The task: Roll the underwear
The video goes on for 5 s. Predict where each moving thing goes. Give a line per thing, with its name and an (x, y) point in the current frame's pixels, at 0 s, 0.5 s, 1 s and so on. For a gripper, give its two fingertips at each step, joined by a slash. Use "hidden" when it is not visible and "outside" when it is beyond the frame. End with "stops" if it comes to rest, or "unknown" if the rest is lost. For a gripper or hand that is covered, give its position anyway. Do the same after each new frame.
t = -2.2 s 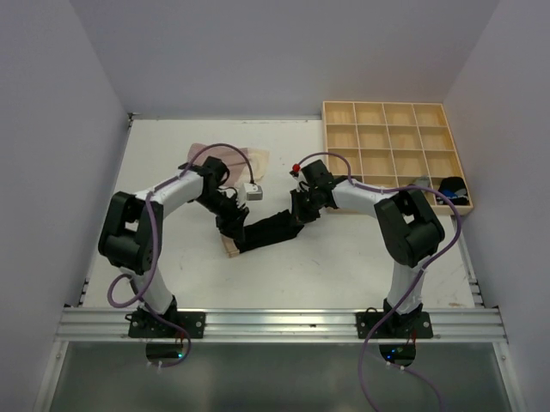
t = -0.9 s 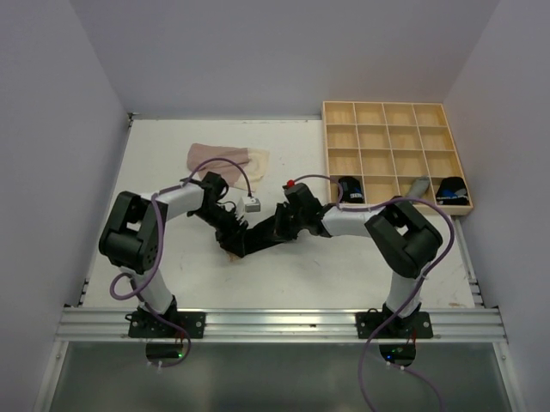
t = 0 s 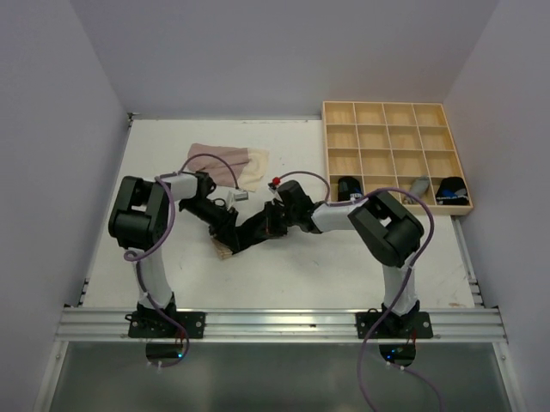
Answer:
black underwear with beige waistband: (248, 233) (244, 228) (244, 228) (244, 229) (243, 230) (240, 231) (237, 230) (235, 229) (237, 225) stops
robot's left gripper: (237, 245)/(239, 248) (234, 243)/(236, 245) (233, 243)/(236, 245) (232, 243)/(234, 244) (231, 244)/(233, 245) (229, 245)/(232, 246) (224, 245)/(225, 251) (222, 231)/(224, 237) (223, 238)/(226, 243) (206, 218)/(210, 228) (212, 234)/(214, 246)
robot's right gripper: (255, 236)/(255, 236) (261, 226)/(262, 226) (247, 223)/(248, 224) (258, 227)/(259, 228) (242, 197)/(243, 198) (251, 209)/(253, 210) (236, 189)/(237, 190) (238, 202)/(240, 203) (240, 208)/(241, 209) (241, 193)/(244, 194) (253, 201)/(256, 201)

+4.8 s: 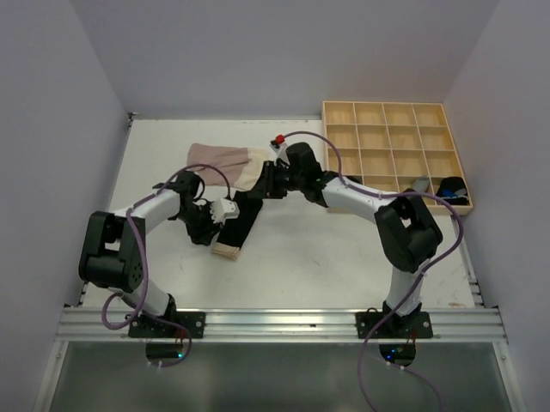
robot's left gripper: (207, 233)/(210, 244) (228, 242)/(228, 255) (219, 187)/(231, 218) (223, 217)/(229, 240) (226, 235)/(228, 257) (235, 246)/(231, 268) (239, 250)/(232, 271) (243, 256)/(238, 269) (243, 260)/(243, 260) (242, 263)/(242, 264) (242, 254)/(242, 254)
robot's right gripper: (249, 195)/(252, 196) (260, 202)/(263, 202) (265, 176)/(286, 162) (243, 227)/(251, 224) (249, 244)/(255, 243) (249, 228)/(253, 228) (240, 251)/(243, 253) (239, 251)/(241, 253) (239, 250)/(243, 251) (265, 220)/(280, 212) (271, 250)/(281, 237)

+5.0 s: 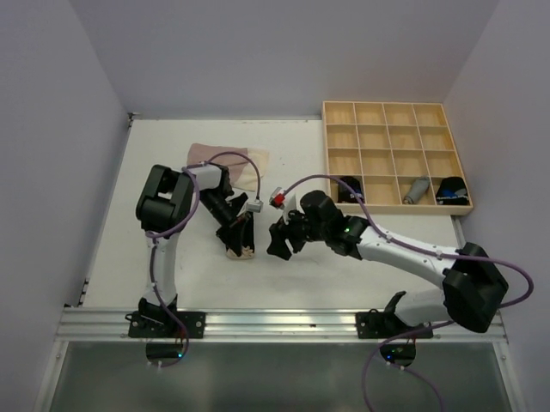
black underwear with beige waistband: (241, 227) (241, 227) (241, 227) (240, 227) (236, 226) (233, 222) (232, 220) (235, 220) (241, 221) (246, 222) (245, 228)
robot's left gripper: (242, 254)/(242, 254) (242, 253)/(241, 254) (241, 254)/(241, 254) (239, 248)/(238, 251) (218, 211)/(218, 221) (217, 242)/(216, 257) (223, 233)/(221, 248) (227, 236)/(225, 243) (231, 234)/(229, 240) (238, 244)/(236, 247) (237, 255)/(236, 256)
robot's right gripper: (268, 251)/(277, 237) (248, 264)/(254, 245) (239, 260)/(242, 248) (239, 254)/(239, 253) (243, 250)/(244, 249) (233, 241)/(233, 241) (233, 240)/(233, 240) (233, 238)/(233, 238) (255, 223)/(263, 222) (272, 224)/(277, 219) (250, 264)/(254, 253)

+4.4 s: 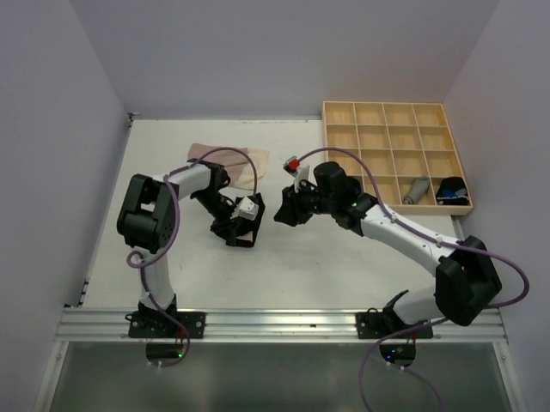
black underwear with beige waistband: (247, 221) (245, 227) (244, 232) (246, 234) (252, 235) (258, 237) (257, 237) (257, 236) (263, 238) (280, 242) (282, 246)
robot's left gripper: (237, 242)/(235, 245) (237, 254)/(236, 256) (236, 255)/(236, 257) (234, 256)/(233, 258) (234, 242)/(232, 248) (213, 198)/(214, 215) (242, 234)/(240, 254) (247, 245)/(244, 261) (253, 251)/(251, 256) (281, 252)/(279, 256) (275, 257)/(274, 260)
robot's right gripper: (274, 218)/(279, 214) (253, 261)/(257, 250) (240, 262)/(241, 248) (236, 259)/(236, 252) (235, 258)/(235, 257) (254, 253)/(254, 252) (255, 253)/(255, 252) (253, 253)/(254, 253) (258, 251)/(263, 249) (297, 224)/(309, 218) (303, 237)/(311, 230)

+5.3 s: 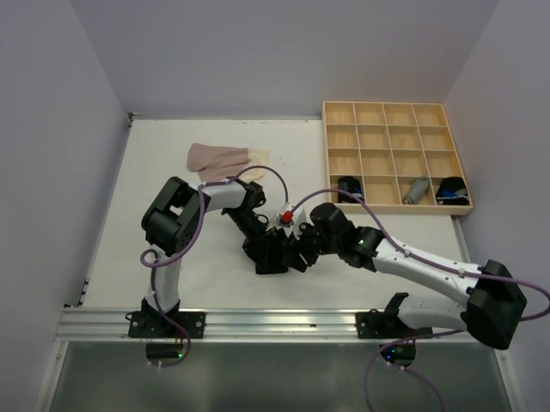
black underwear with beige waistband: (271, 253) (268, 255) (264, 255) (258, 254) (254, 253) (252, 252) (252, 252) (253, 251) (258, 249) (261, 251) (264, 253)
robot's left gripper: (265, 266)/(265, 269) (262, 268)/(262, 270) (255, 264)/(256, 269) (218, 163)/(226, 180) (179, 137)/(198, 166) (226, 233)/(223, 260) (243, 258)/(237, 279) (244, 254)/(241, 269) (247, 259)/(247, 261) (249, 263)/(248, 266) (259, 261)/(258, 263)
robot's right gripper: (283, 263)/(290, 250) (268, 276)/(271, 258) (262, 269)/(262, 267) (255, 267)/(255, 265) (252, 264)/(252, 262) (249, 262)/(249, 261) (249, 261)/(249, 260) (249, 261)/(249, 260) (252, 259)/(254, 256) (271, 217)/(281, 210) (313, 202)/(331, 190)

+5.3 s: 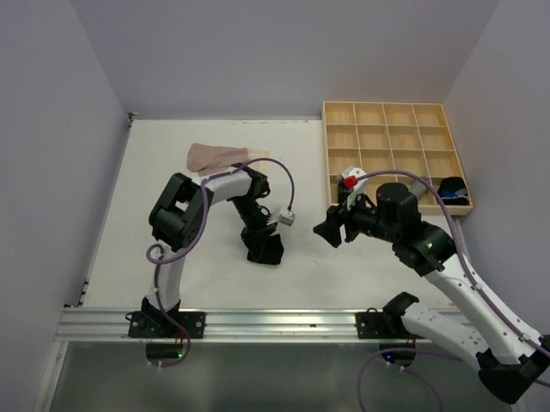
black underwear with beige waistband: (266, 250) (262, 257) (260, 264) (256, 261) (251, 258) (247, 254) (245, 253) (246, 250) (250, 246) (252, 248) (253, 250)
robot's left gripper: (260, 257)/(259, 258) (256, 266)/(256, 267) (253, 271)/(253, 271) (250, 271)/(250, 272) (233, 189)/(235, 196) (205, 200)/(208, 216) (225, 245)/(221, 265) (240, 246)/(234, 262) (248, 245)/(245, 251) (251, 243)/(248, 249) (245, 266)/(243, 268)
robot's right gripper: (314, 228)/(328, 213) (279, 268)/(284, 247) (260, 274)/(262, 253) (258, 271)/(258, 269) (251, 265)/(252, 261) (247, 259)/(248, 255) (246, 256)/(246, 254) (245, 256)/(246, 254) (254, 248)/(258, 242) (286, 195)/(298, 186) (281, 238)/(288, 226)

